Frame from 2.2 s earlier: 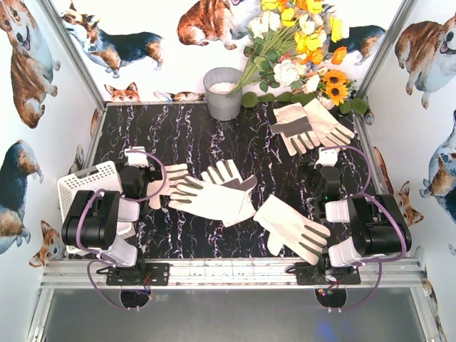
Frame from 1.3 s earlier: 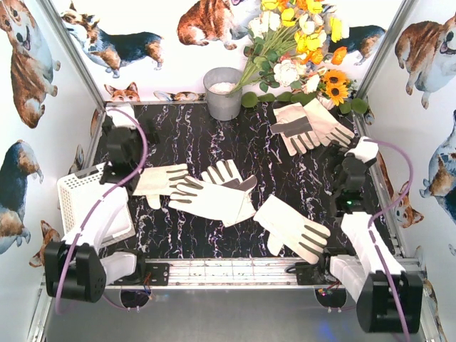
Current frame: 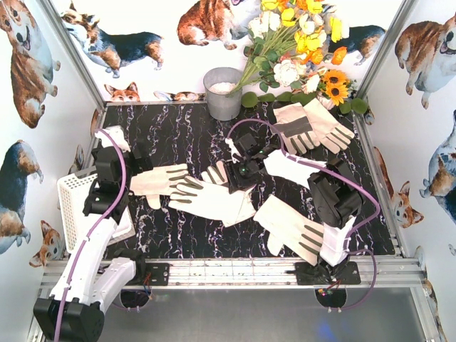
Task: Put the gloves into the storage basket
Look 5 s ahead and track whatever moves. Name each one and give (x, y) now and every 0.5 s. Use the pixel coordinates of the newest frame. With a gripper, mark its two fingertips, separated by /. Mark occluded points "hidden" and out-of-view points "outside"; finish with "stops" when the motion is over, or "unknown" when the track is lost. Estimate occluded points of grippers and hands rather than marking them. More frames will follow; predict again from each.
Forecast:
cream and grey work glove: (207, 199) (207, 202) (220, 199) (248, 185) (260, 176) (255, 177) (243, 182) (235, 187) (231, 191) (222, 201) (218, 203)
cream and grey work glove: (231, 192) (230, 196) (243, 196) (267, 186) (279, 180) stops
cream and grey work glove: (291, 229) (291, 229) (294, 229) (302, 227) (306, 225) stops
robot's left gripper: (119, 159)/(145, 153) (118, 157)/(145, 151) (125, 157)/(151, 153) (133, 157)/(158, 154) (136, 156)/(161, 152) (168, 164)/(190, 163) (210, 181)/(228, 177) (220, 183)/(233, 178) (228, 181)/(228, 181) (214, 195)/(214, 195) (209, 195)/(209, 195)
robot's right gripper: (230, 192)/(240, 188) (234, 200)/(240, 197) (250, 202)/(250, 202) (286, 184)/(286, 184) (284, 174)/(284, 174) (263, 185)/(263, 185) (244, 194)/(244, 194) (233, 200)/(233, 200) (230, 201)/(230, 201) (238, 192)/(248, 192) (236, 200)/(246, 202)

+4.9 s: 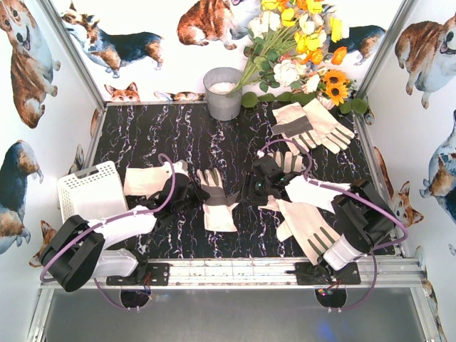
cream and grey work glove: (218, 202) (217, 203) (216, 205) (222, 210) (230, 217) (229, 224) (230, 224) (230, 224) (230, 219) (230, 220) (225, 221)
robot's left gripper: (209, 195)/(209, 195) (208, 196)/(208, 196) (204, 197)/(204, 197) (207, 204)/(207, 204) (203, 210)/(209, 209) (209, 208)/(217, 207) (205, 208)/(214, 206) (208, 207)/(208, 207) (213, 180)/(213, 180) (209, 198)/(209, 198) (202, 199)/(202, 199)
robot's right gripper: (237, 201)/(247, 203) (231, 196)/(239, 199) (236, 195)/(236, 196) (246, 202)/(246, 202) (254, 213)/(254, 213) (252, 211)/(252, 212) (253, 213)/(253, 213) (253, 212)/(253, 212) (256, 187)/(256, 187) (256, 217)/(256, 217) (249, 217)/(249, 217)

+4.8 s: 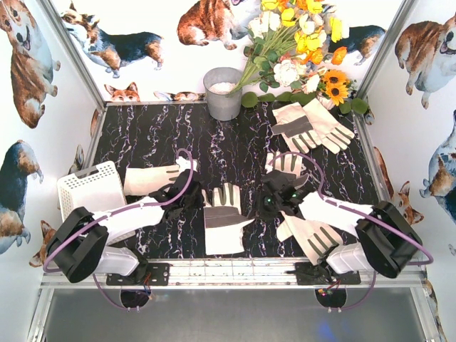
cream and grey work glove: (224, 221) (226, 222) (237, 220) (243, 219) stops
cream and grey work glove: (281, 181) (281, 181) (281, 181) (281, 181) (281, 181) (281, 181) (281, 181) (283, 177) (286, 171) (262, 175) (256, 168)
robot's left gripper: (203, 198)/(203, 198) (206, 201)/(206, 201) (220, 200)/(220, 200) (217, 197)/(228, 196) (197, 172)/(219, 172) (143, 157)/(167, 152) (139, 159)/(164, 156) (140, 162)/(164, 158) (150, 164)/(173, 161) (157, 169)/(178, 167) (149, 169)/(172, 166)
robot's right gripper: (250, 217)/(250, 217) (252, 218)/(253, 218) (267, 215)/(267, 215) (267, 214)/(275, 216) (271, 189)/(289, 193) (297, 179)/(312, 188) (298, 176)/(303, 179) (297, 173)/(298, 173) (297, 158)/(297, 158) (270, 156)/(271, 156) (259, 149)/(259, 149)

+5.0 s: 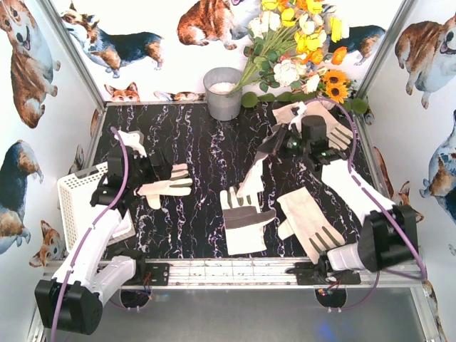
cream and grey work glove: (256, 167) (255, 156) stops
cream and grey work glove: (158, 182) (158, 182) (158, 182) (158, 182) (157, 182) (156, 180) (166, 157) (210, 151) (231, 156) (238, 165) (239, 168)
robot's left gripper: (148, 169)/(171, 165) (140, 163)/(165, 161) (141, 173)/(164, 178) (149, 181)/(165, 192) (151, 186)/(164, 197) (158, 189)/(158, 189) (166, 164)/(166, 164) (203, 159)/(203, 159) (221, 171)/(221, 171) (226, 182)/(226, 182) (223, 178)/(227, 184)
robot's right gripper: (259, 148)/(259, 148) (265, 142)/(265, 142) (264, 141)/(276, 147) (264, 138)/(277, 143) (267, 150)/(280, 153) (269, 149)/(282, 151) (264, 144)/(276, 143) (242, 166)/(248, 157) (244, 168)/(247, 157) (245, 171)/(246, 158) (241, 169)/(241, 169)

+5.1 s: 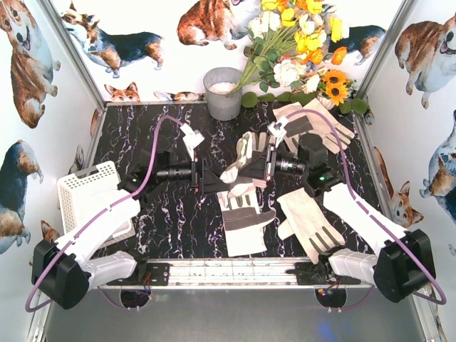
cream and grey work glove: (239, 168) (228, 179) (219, 183) (213, 182) (211, 180) (210, 180) hidden (243, 181) (240, 206) (241, 218) (242, 219)
robot's left gripper: (223, 180)/(228, 186) (220, 184)/(226, 189) (211, 183)/(211, 183) (201, 177)/(201, 177) (203, 171)/(203, 171) (204, 170)/(204, 170) (193, 170)/(203, 162) (161, 156)/(182, 147) (167, 163)/(187, 156) (199, 188)/(209, 185) (221, 199)/(226, 198)
robot's right gripper: (240, 173)/(240, 173) (235, 182)/(236, 182) (222, 188)/(232, 186) (209, 196)/(228, 181) (202, 191)/(221, 176) (200, 185)/(212, 175) (215, 180)/(215, 180) (243, 181)/(243, 181) (240, 211)/(240, 211) (253, 217)/(253, 217) (257, 220)/(257, 220)

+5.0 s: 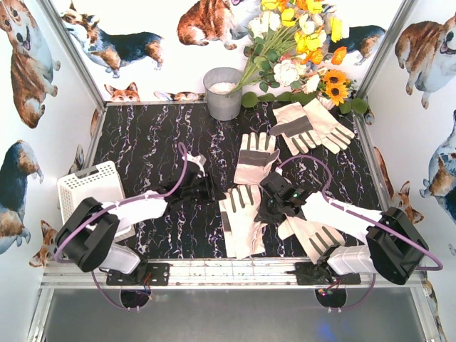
robot's left gripper: (221, 198)/(225, 197) (227, 204)/(229, 203) (228, 205)/(228, 205) (227, 196)/(227, 196) (222, 199)/(222, 199) (223, 200)/(223, 200) (221, 203)/(221, 203) (218, 196)/(226, 195) (233, 209)/(237, 209) stops
robot's right gripper: (257, 220)/(257, 220) (257, 220)/(257, 220) (257, 219)/(257, 219) (254, 215)/(254, 215) (250, 219)/(250, 219) (250, 219)/(251, 220) (251, 220)/(251, 220) (250, 220)/(251, 221) (249, 219)/(253, 221) (258, 209)/(265, 211) (257, 215)/(266, 216)

